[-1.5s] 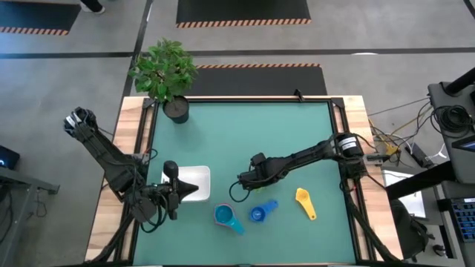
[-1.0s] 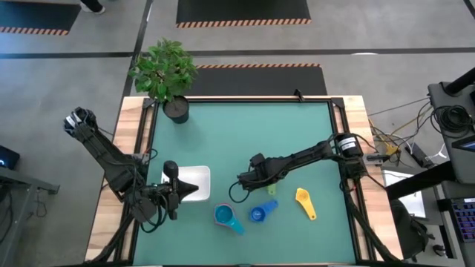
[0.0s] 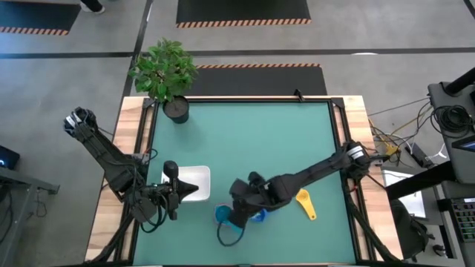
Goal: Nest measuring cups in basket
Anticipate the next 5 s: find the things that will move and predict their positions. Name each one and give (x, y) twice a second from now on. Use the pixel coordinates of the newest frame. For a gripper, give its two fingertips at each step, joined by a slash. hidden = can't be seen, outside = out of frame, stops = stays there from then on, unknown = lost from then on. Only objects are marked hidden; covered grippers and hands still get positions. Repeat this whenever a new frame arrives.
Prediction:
robot's right gripper: (234, 198)/(234, 198) (224, 215)/(224, 215) (225, 219)/(225, 219) (224, 220)/(224, 217) (226, 219)/(227, 214) (238, 208)/(238, 208) (242, 207)/(242, 207) (240, 215)/(240, 215) (242, 218)/(242, 218) stops

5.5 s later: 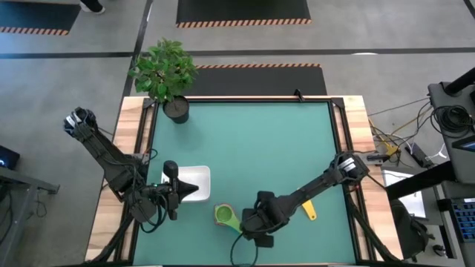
blue measuring cup: hidden hidden (263, 211) (263, 211) (263, 207) (257, 204) (241, 208) (232, 208) stops
robot's right gripper: (260, 222)/(260, 220) (258, 226)/(258, 219) (259, 224)/(259, 218) (259, 223)/(259, 220) (260, 218)/(260, 218) (250, 212)/(250, 212) (234, 216)/(234, 216) (225, 218)/(225, 217) stops

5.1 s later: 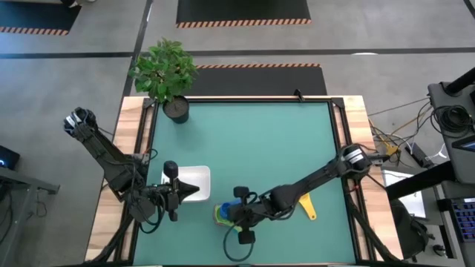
robot's right gripper: (228, 218)/(228, 218) (228, 220)/(228, 219) (229, 222)/(228, 216) (234, 196)/(234, 194) (240, 201)/(240, 201) (243, 209)/(243, 209) (245, 219)/(245, 219) (243, 224)/(243, 224) (241, 225)/(241, 225) (244, 223)/(244, 223) (244, 219)/(244, 219)

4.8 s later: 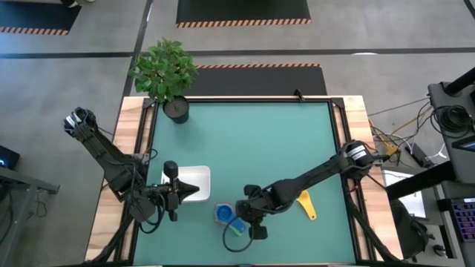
yellow measuring cup: (305, 202) (305, 202) (305, 202) hidden (305, 202) (305, 202) (304, 202) (303, 202) (296, 205) (269, 207) (254, 210)
robot's right gripper: (244, 218)/(244, 218) (241, 225)/(241, 225) (246, 219)/(246, 219) (279, 214)/(279, 214) (308, 208)/(308, 208) (307, 209)/(315, 203) (302, 213)/(312, 205) (304, 211)/(309, 207) (297, 214)/(302, 210) (270, 216)/(274, 210) (242, 222)/(246, 216)

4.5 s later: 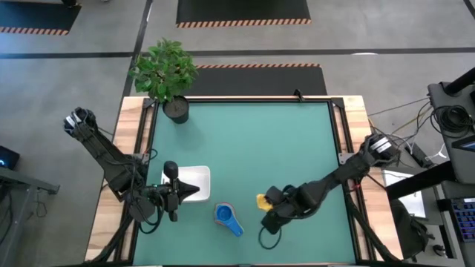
yellow measuring cup: (269, 207) (254, 210) (240, 214) (228, 217) stops
robot's left gripper: (199, 188)/(199, 188) (199, 188)/(199, 188) (199, 188)/(199, 188) (199, 188)/(199, 188) (199, 188)/(199, 188) (199, 188)/(199, 188) (199, 188)/(199, 188) (202, 191)/(202, 191) (215, 215)/(215, 215) (222, 244)/(222, 244) (218, 238)/(218, 238)
robot's right gripper: (270, 216)/(274, 210) (242, 222)/(246, 216) (232, 227)/(236, 220) (232, 223)/(236, 216) (232, 225)/(235, 217) (232, 226)/(236, 218) (232, 228)/(237, 216) (246, 219)/(244, 210) (247, 217)/(246, 210) (254, 218)/(253, 215) (252, 218)/(252, 218)

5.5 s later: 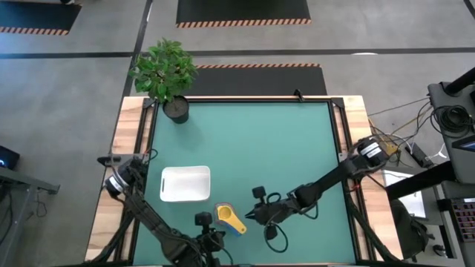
robot's right gripper: (245, 217)/(245, 217) (241, 219)/(241, 219) (242, 222)/(242, 222) (242, 226)/(242, 226) (242, 226)/(242, 226) (241, 226)/(241, 226) (243, 225)/(243, 225) (243, 222)/(243, 222) (243, 222)/(243, 222) (244, 221)/(244, 221) (243, 204)/(243, 204)

